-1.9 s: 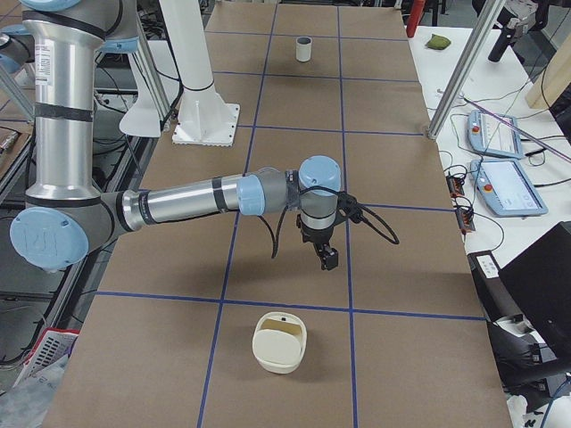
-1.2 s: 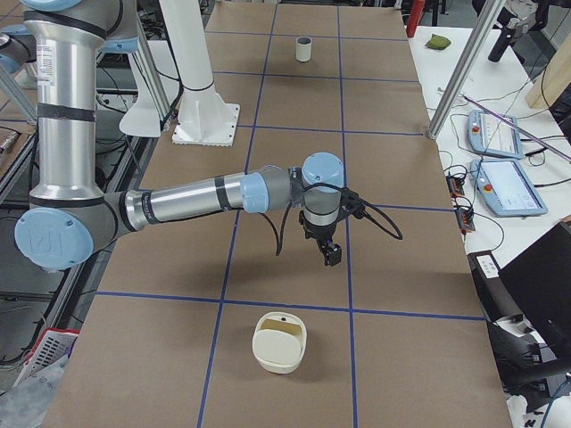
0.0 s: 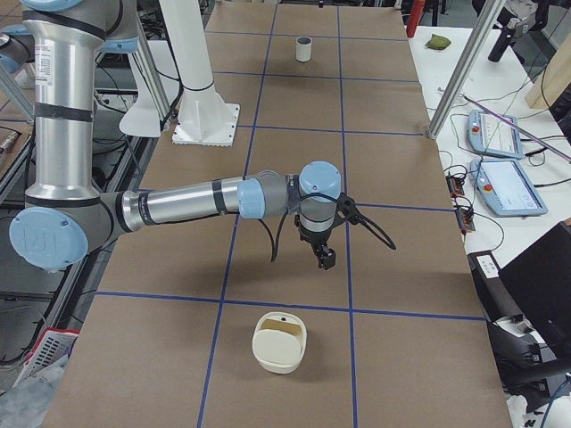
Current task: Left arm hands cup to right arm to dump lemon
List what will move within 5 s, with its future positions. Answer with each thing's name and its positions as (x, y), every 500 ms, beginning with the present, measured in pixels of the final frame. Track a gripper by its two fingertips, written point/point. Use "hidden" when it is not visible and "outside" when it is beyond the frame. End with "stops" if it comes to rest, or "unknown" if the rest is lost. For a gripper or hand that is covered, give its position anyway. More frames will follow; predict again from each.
white cup with handle: (303, 49) (303, 49) (303, 49) (303, 49) (303, 49) (303, 48) (303, 48) (315, 54) (328, 62) (340, 69) (352, 75)
robot's left gripper: (322, 2)/(321, 9) (313, 23)/(318, 30) (304, 28)/(312, 34) (299, 34)/(308, 41) (294, 37)/(303, 44) (296, 42)/(299, 45) (299, 41)/(299, 41) (313, 46)/(313, 46) (323, 52)/(323, 52) (336, 61)/(336, 61) (346, 69)/(346, 69)
robot's right gripper: (305, 240)/(322, 265) (304, 239)/(321, 265) (305, 237)/(321, 263) (305, 237)/(321, 262) (304, 237)/(321, 262) (304, 237)/(321, 263) (308, 234)/(325, 259) (330, 206)/(345, 230) (339, 168)/(351, 191) (342, 138)/(354, 160) (340, 110)/(353, 131)

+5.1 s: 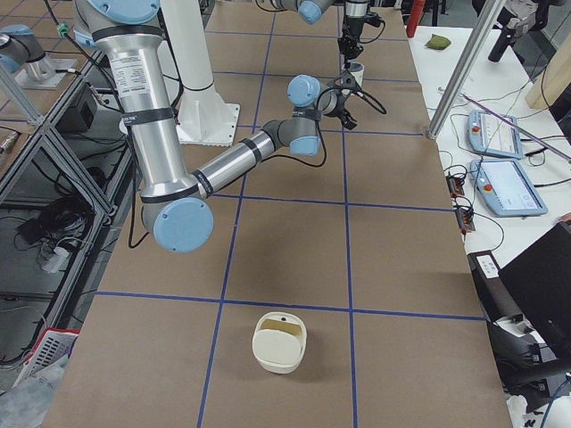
white cup with handle: (354, 77) (351, 78) (349, 79) (346, 80) (340, 81) (335, 82) (330, 83) (330, 83) (330, 82) (330, 89) (330, 117)
robot's left gripper: (346, 70)/(347, 70) (344, 72)/(345, 72) (343, 71)/(344, 71) (339, 71)/(340, 71) (336, 71)/(337, 71) (326, 72)/(327, 72) (321, 73)/(322, 74) (319, 73)/(322, 74) (317, 56)/(334, 61) (326, 43)/(347, 48) (330, 43)/(351, 48)
robot's right gripper: (340, 103)/(354, 124) (333, 83)/(346, 100) (318, 73)/(330, 89) (319, 72)/(331, 87) (322, 74)/(333, 88) (325, 75)/(336, 89) (327, 75)/(337, 88) (327, 76)/(337, 89) (328, 74)/(337, 87) (333, 75)/(340, 91) (340, 88)/(344, 109)

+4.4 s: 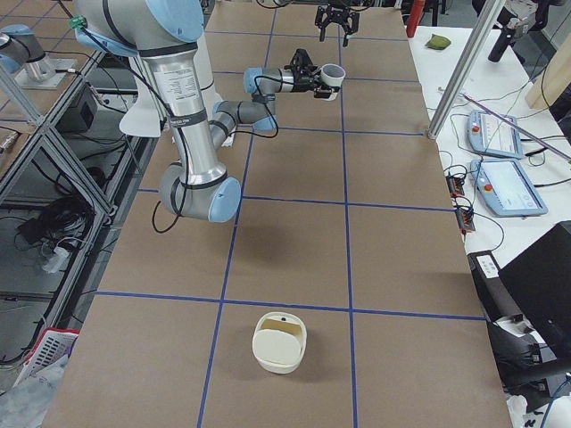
white cup with handle: (330, 82) (330, 110) (330, 137) (329, 166) (322, 205) (315, 243) (320, 253) (324, 262) (301, 281) (283, 295) (274, 297)
yellow-green lemon: hidden hidden hidden (328, 169) (321, 206) (315, 242) (318, 251) (321, 260) (302, 276) hidden hidden
robot's left gripper: (324, 44)/(345, 50) (330, 43)/(350, 48) (331, 44)/(351, 49) (331, 45)/(352, 51) (329, 49)/(349, 54) (325, 54)/(345, 59) (322, 59)/(341, 65) stops
robot's right gripper: (331, 74)/(339, 89) (338, 83)/(342, 103) (340, 112)/(343, 135) (336, 156)/(337, 181) (326, 218)/(327, 242) (324, 229)/(324, 254) (338, 230)/(337, 257) (332, 247)/(329, 275) (310, 267)/(304, 292) (294, 285)/(286, 305) (280, 296)/(272, 309)

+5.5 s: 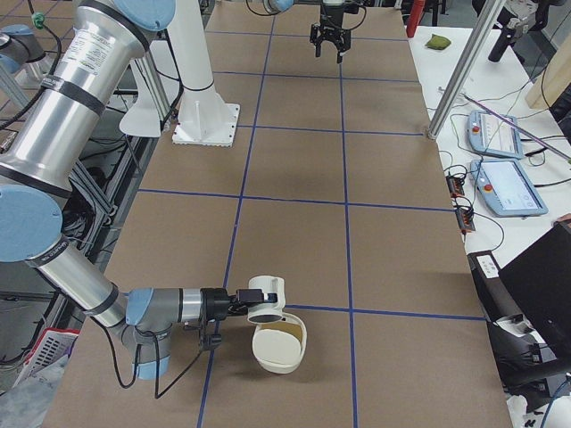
white cup with handle: (266, 299) (270, 297) (273, 297) (276, 300) (279, 302) (280, 303) (282, 296) (286, 287) (314, 264) (342, 241) (369, 218)
robot's left gripper: (320, 59)/(339, 65) (319, 55)/(339, 61) (320, 50)/(340, 56) (321, 46)/(342, 51) (322, 42)/(343, 48) (322, 39)/(343, 45) (323, 38)/(343, 45) (322, 39)/(343, 45) (321, 41)/(341, 48) stops
robot's right gripper: (278, 298)/(268, 307) (282, 295)/(272, 302) (285, 297)/(275, 302) (288, 304)/(277, 304) (293, 309)/(280, 303) (292, 310)/(279, 299) (294, 310)/(280, 295) (299, 297)/(284, 283) (315, 271)/(298, 259) (352, 246)/(332, 243) (385, 217)/(365, 225)

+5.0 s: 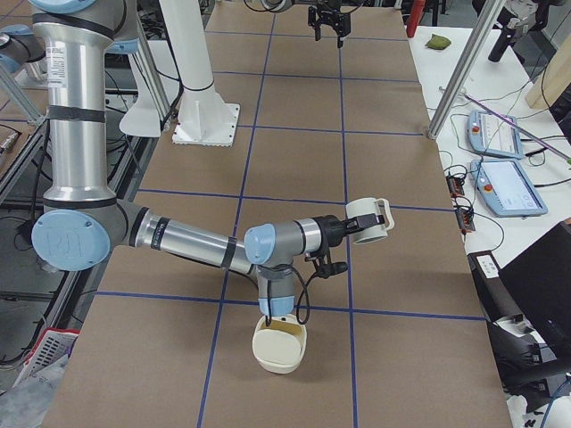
white cup with handle: (368, 220) (379, 191) (390, 162) (389, 136) (367, 117) (345, 97) (333, 84) (333, 80) (334, 76) stops
robot's left gripper: (320, 43)/(340, 50) (320, 44)/(340, 52) (326, 45)/(342, 55) (341, 39)/(355, 51) (353, 33)/(364, 44) (348, 40)/(360, 51) (336, 49)/(347, 60) (326, 54)/(337, 65) (325, 58)/(332, 66) stops
robot's right gripper: (383, 219)/(363, 227) (398, 191)/(383, 208) (403, 158)/(396, 182) (392, 120)/(391, 142) (363, 97)/(365, 113) (340, 88)/(344, 101) (335, 79)/(339, 91) (336, 72)/(340, 85) (336, 70)/(340, 82) stops

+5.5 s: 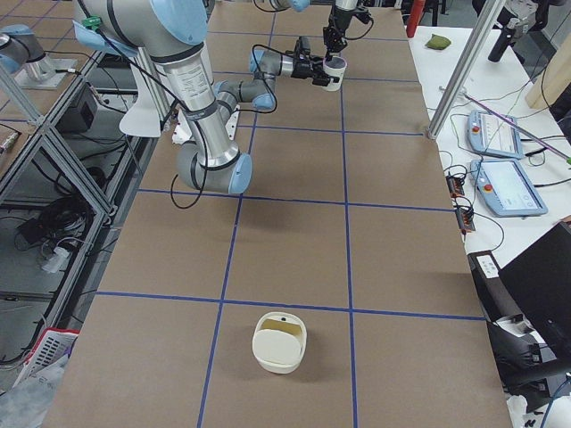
white cup with handle: (334, 74) (333, 74) (332, 73) (333, 72) (335, 69) (343, 59) (350, 48) (352, 40) (343, 38) (333, 38) (324, 38)
robot's left gripper: (328, 62)/(329, 63) (328, 62)/(329, 63) (328, 61)/(328, 62) (328, 60)/(329, 61) (331, 59)/(331, 59) (343, 49)/(343, 49) (351, 38)/(351, 38) (350, 28)/(351, 29) (344, 29)/(344, 30) (333, 29)/(333, 29) (324, 29)/(324, 30)
robot's right gripper: (335, 68)/(339, 80) (335, 68)/(339, 81) (334, 66)/(338, 80) (328, 64)/(333, 79) (321, 66)/(326, 81) (315, 67)/(319, 82) (316, 74)/(321, 90) (328, 86)/(333, 102) (348, 99)/(355, 112) (359, 118)/(370, 131) (362, 139)/(377, 153)

